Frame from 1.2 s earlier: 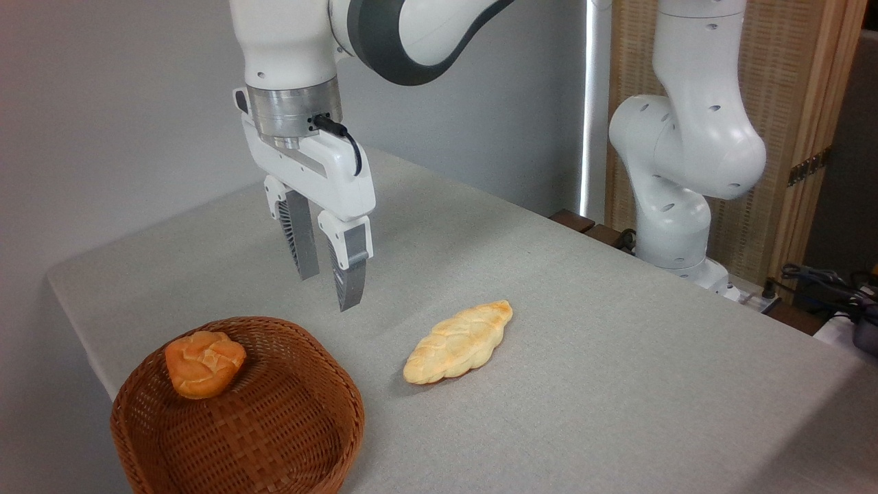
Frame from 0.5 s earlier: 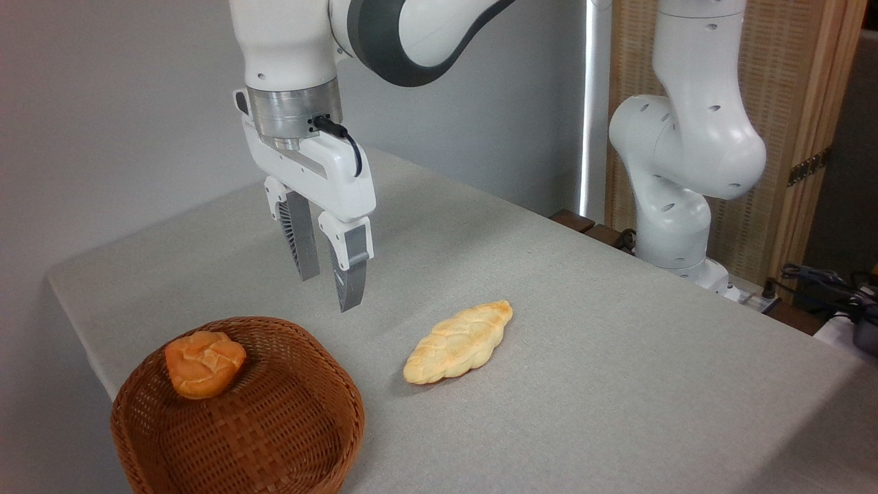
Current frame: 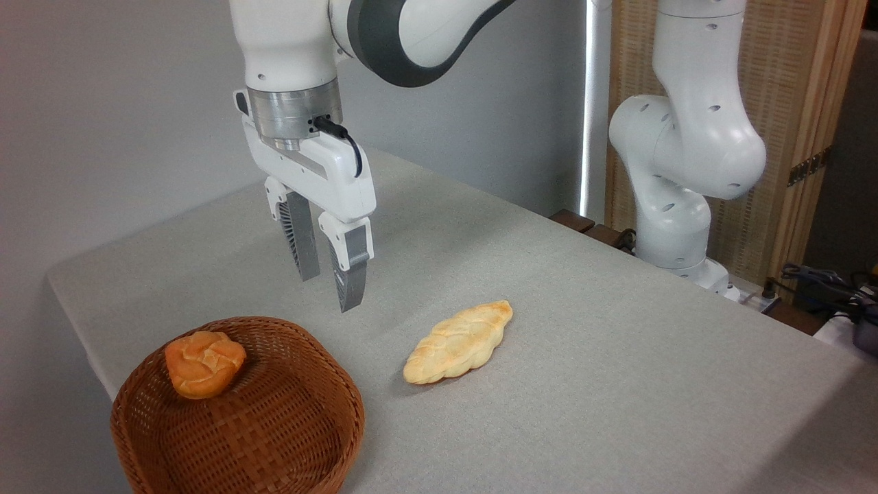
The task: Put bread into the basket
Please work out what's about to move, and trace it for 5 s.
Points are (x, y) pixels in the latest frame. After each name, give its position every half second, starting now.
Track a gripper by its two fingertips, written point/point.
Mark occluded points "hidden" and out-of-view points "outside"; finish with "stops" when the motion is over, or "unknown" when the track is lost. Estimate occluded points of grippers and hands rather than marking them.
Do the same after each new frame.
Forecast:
long pale braided bread: (458, 342) (458, 342) (458, 342) (458, 342) (458, 342) (458, 342) (458, 343) (453, 342) (421, 329) (340, 319) (260, 353)
white gripper with gray fingers: (310, 277)/(348, 307) (310, 277)/(348, 307) (321, 278)/(361, 308) (357, 300)/(399, 330) (398, 327)/(443, 356) (417, 343)/(462, 371) (421, 352)/(461, 377) (418, 351)/(450, 373) (385, 331)/(416, 353) (303, 314)/(332, 337) (216, 334)/(250, 366)

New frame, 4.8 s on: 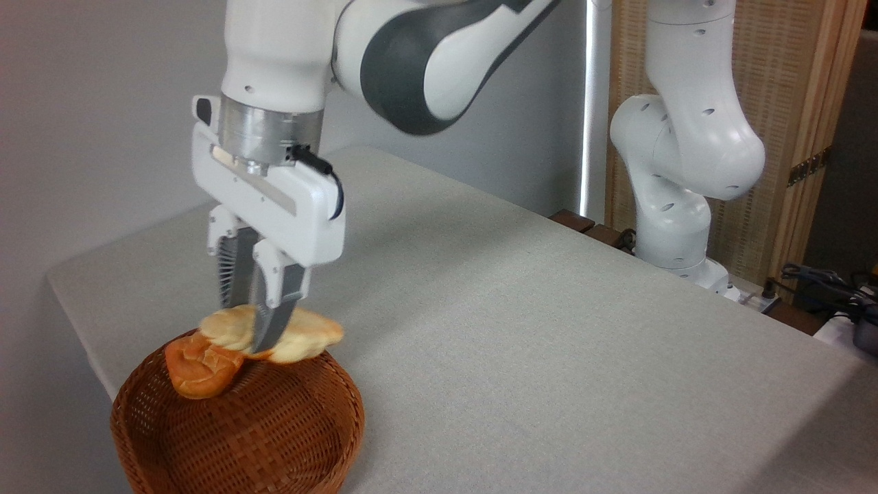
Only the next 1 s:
long pale braided bread: (270, 333) (245, 381) (230, 430)
white gripper with gray fingers: (232, 325)/(261, 351) (192, 348)/(234, 389) (173, 341)/(224, 389)

